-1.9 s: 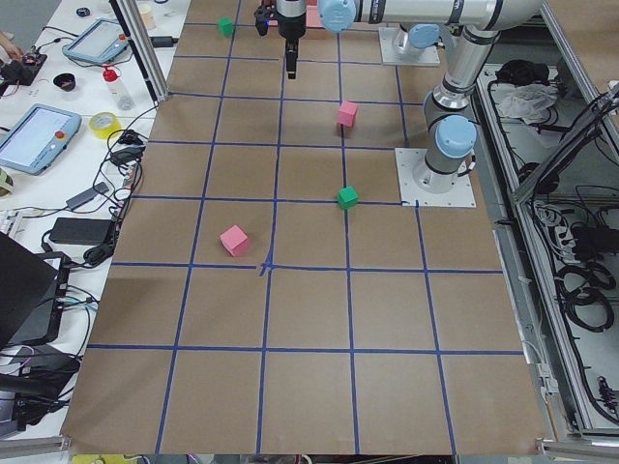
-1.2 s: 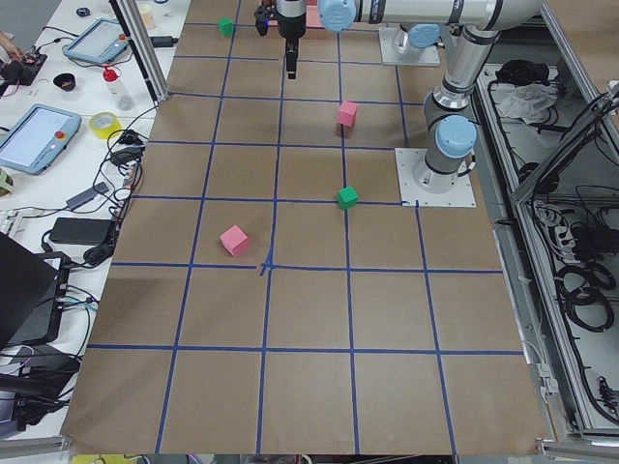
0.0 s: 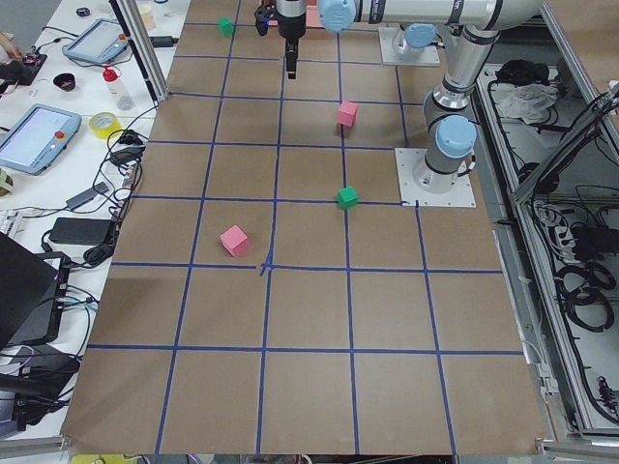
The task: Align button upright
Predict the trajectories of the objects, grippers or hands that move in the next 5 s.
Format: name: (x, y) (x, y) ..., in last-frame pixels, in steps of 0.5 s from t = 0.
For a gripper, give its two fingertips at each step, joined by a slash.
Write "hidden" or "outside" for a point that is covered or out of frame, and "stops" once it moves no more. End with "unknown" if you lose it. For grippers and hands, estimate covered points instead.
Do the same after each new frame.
robot's right gripper: outside outside outside outside (294, 8)/outside (296, 14)/(300, 4) (298, 18)/(301, 8) (300, 18)/(302, 12) (300, 13)/(302, 8) outside outside

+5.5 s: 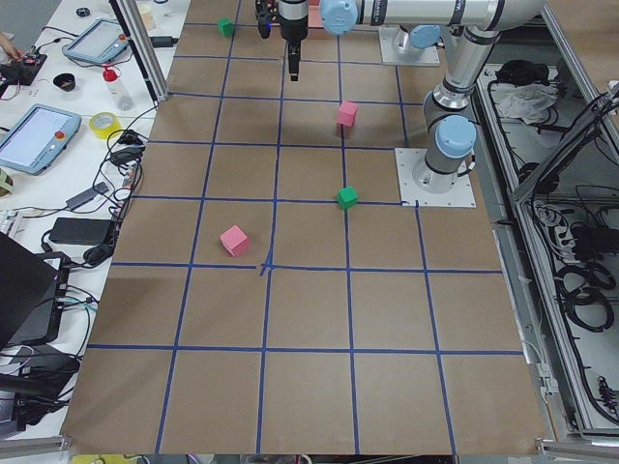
yellow-capped push button: hidden (259, 69) (258, 79) (258, 92) (258, 95) stops
robot's left gripper: (295, 82)/(295, 62) (295, 82)/(295, 62) (295, 82)/(295, 62) (295, 82)/(295, 62) (295, 82)/(296, 62) (295, 82)/(296, 62) (295, 82)/(296, 63) (299, 87)/(299, 67) (300, 87)/(300, 69) (302, 94)/(302, 77) (290, 101)/(290, 83)
robot's right gripper: (264, 25)/(265, 19) (258, 66)/(260, 60) (257, 88)/(259, 82) (256, 103)/(259, 97) (257, 106)/(261, 99) (256, 93)/(262, 80) (267, 59)/(270, 45) (281, 14)/(282, 1) outside stops

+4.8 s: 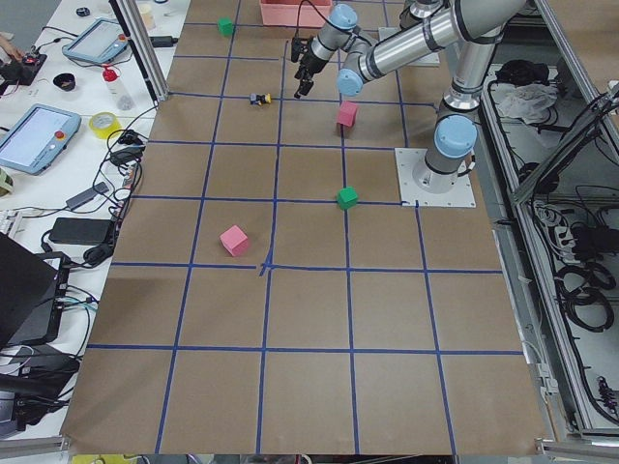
robot's left gripper: (296, 98)/(296, 81) (284, 104)/(285, 86) (281, 105)/(282, 88) (275, 104)/(276, 88) (270, 105)/(271, 89) (266, 107)/(267, 92) (265, 108)/(266, 96) (264, 108)/(265, 97) (264, 107)/(265, 98) (263, 103)/(263, 96) (258, 95)/(260, 89)

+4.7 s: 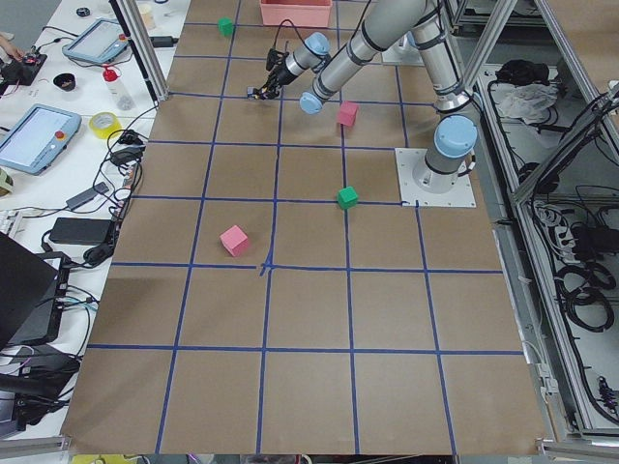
yellow-capped push button: (256, 93) (258, 89) (261, 86) (272, 86) (283, 86) (284, 83) (283, 84) (282, 87) stops
robot's left gripper: (261, 100)/(262, 93) (258, 93)/(259, 87) (267, 91)/(268, 84) (284, 88)/(284, 80) (288, 89)/(286, 82) (287, 85)/(284, 78) (287, 89)/(283, 83) (286, 91)/(283, 84) (287, 92)/(283, 83) (286, 88)/(279, 73) (289, 78)/(288, 61)

